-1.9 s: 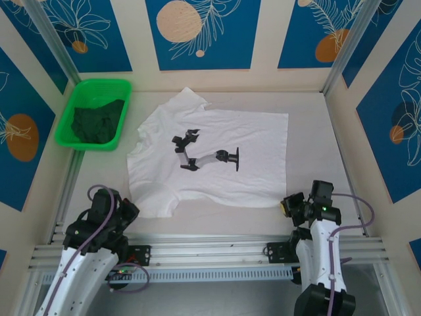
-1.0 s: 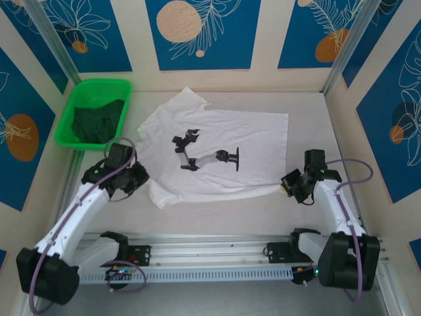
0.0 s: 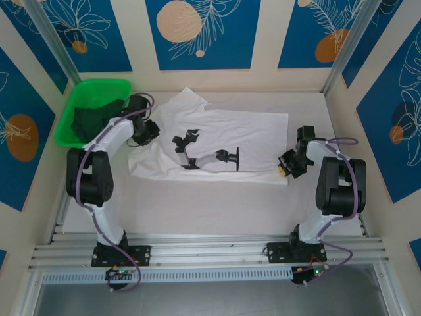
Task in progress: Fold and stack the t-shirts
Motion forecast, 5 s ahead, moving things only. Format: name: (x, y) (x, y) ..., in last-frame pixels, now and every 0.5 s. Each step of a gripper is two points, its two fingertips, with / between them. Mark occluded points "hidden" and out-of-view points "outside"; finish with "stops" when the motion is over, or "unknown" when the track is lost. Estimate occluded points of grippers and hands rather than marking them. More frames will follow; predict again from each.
white printed t-shirt: (205, 142) (205, 142) (205, 142) (204, 142) (203, 143) (203, 143) (203, 144) (203, 144) (203, 148) (202, 157) (202, 157)
robot's left gripper: (152, 139)/(155, 137) (141, 136)/(149, 130) (136, 184)/(148, 174) (140, 180)/(143, 178) (136, 174)/(136, 174) (132, 176)/(138, 171) (134, 175)/(142, 168) (140, 172)/(140, 172) (136, 180)/(136, 180) (129, 198)/(134, 193) (141, 190)/(151, 180)
robot's right gripper: (282, 171)/(283, 171) (288, 156)/(296, 168) (271, 177)/(277, 184) (272, 182)/(278, 189) (283, 182)/(287, 189) (282, 182)/(288, 190) (277, 186)/(284, 194) (281, 186)/(281, 186) (293, 191)/(293, 191) (298, 191)/(303, 201) (267, 169)/(277, 178)

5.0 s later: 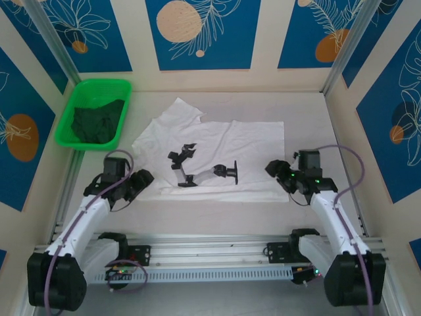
white printed t-shirt: (202, 157) (202, 157) (202, 157) (202, 157) (202, 157) (202, 157) (202, 157) (202, 157) (200, 159) (204, 162) (207, 165)
robot's left gripper: (140, 189)/(151, 179) (156, 195)/(165, 186) (159, 193)/(165, 187) (163, 187)/(163, 187) (169, 172)/(169, 172) (183, 165)/(183, 165) (156, 154)/(176, 155) (142, 188)/(152, 184) (130, 193)/(139, 185) (123, 203)/(132, 194) (120, 185)/(133, 172)
robot's right gripper: (269, 169)/(278, 178) (235, 182)/(247, 185) (233, 182)/(244, 185) (233, 182)/(244, 185) (233, 181)/(244, 184) (234, 181)/(245, 184) (245, 177)/(257, 182) (266, 185)/(274, 192) (274, 188)/(280, 196) (283, 195)/(289, 205) (286, 183)/(292, 196)

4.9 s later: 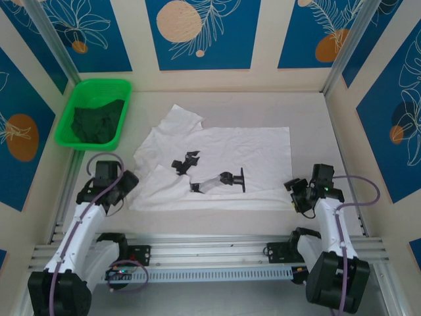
robot's left gripper: (120, 193)/(132, 181) (145, 140)/(160, 129) (169, 93)/(180, 89) (172, 104)/(183, 100) (174, 104)/(181, 102) (174, 106)/(183, 104) (174, 106)/(179, 105) stops
robot's right gripper: (287, 188)/(293, 201) (272, 145)/(284, 156) (286, 124)/(299, 136) (290, 123)/(302, 134) (292, 123)/(303, 135) (293, 123)/(305, 135) (293, 124)/(304, 135) (293, 124)/(304, 136) (291, 127)/(299, 134) (287, 123)/(295, 129) (284, 123)/(290, 128)

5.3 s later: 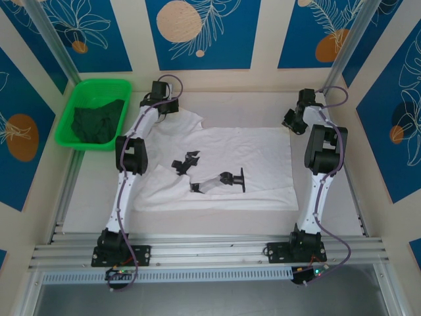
white printed t-shirt: (207, 165) (207, 165) (207, 165) (208, 167) (209, 171) (210, 176) (210, 177) (210, 177) (210, 177) (209, 176) (206, 174)
robot's left gripper: (176, 106)/(176, 106) (176, 107)/(176, 107) (175, 100)/(175, 100) (169, 110)/(169, 110) (160, 128)/(160, 128) (150, 145)/(150, 145) (125, 155)/(136, 150) (147, 135)/(159, 132) (153, 138)/(163, 135) (152, 139)/(152, 139) (145, 138)/(145, 138)
robot's right gripper: (285, 125)/(289, 128) (287, 127)/(288, 127) (287, 125)/(287, 125) (293, 134)/(293, 134) (293, 145)/(293, 145) (295, 150)/(295, 150) (299, 155)/(304, 164) (285, 145)/(290, 152) (275, 143)/(279, 147) (280, 146)/(283, 150) (284, 143)/(287, 149)

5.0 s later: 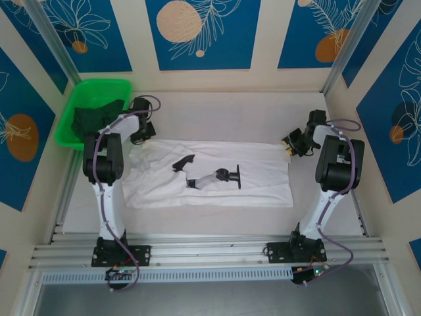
robot's left gripper: (145, 138)/(145, 138) (142, 128)/(152, 124) (175, 142)/(187, 138) (176, 143)/(186, 141) (178, 145)/(185, 144) (180, 146)/(181, 146) (178, 153)/(180, 152) (173, 156)/(187, 152) (166, 157)/(179, 149) (175, 168)/(182, 161) (182, 161)/(182, 161)
robot's right gripper: (284, 144)/(287, 149) (266, 127)/(274, 136) (232, 151)/(243, 156) stops

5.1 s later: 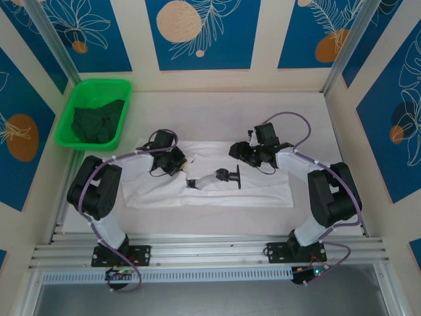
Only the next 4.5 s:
white printed t-shirt: (206, 174) (206, 174) (206, 174) (206, 174) (205, 165) (214, 162) (214, 162) (214, 162) (227, 160) (229, 169)
robot's left gripper: (185, 163)/(185, 163) (190, 177)/(194, 170) (159, 153)/(166, 144) (159, 148)/(163, 145) (169, 129)/(174, 126) (199, 119)/(209, 115) (165, 114)/(181, 106) (151, 156)/(159, 151) (173, 130)/(181, 125) (199, 121)/(208, 117)
robot's right gripper: (231, 153)/(241, 158) (230, 154)/(240, 158) (233, 153)/(243, 158) (265, 149)/(270, 154) (267, 153)/(272, 160) (272, 173)/(278, 184) (251, 167)/(263, 173) (243, 196)/(252, 199) (232, 202)/(242, 205) (200, 206)/(210, 212)

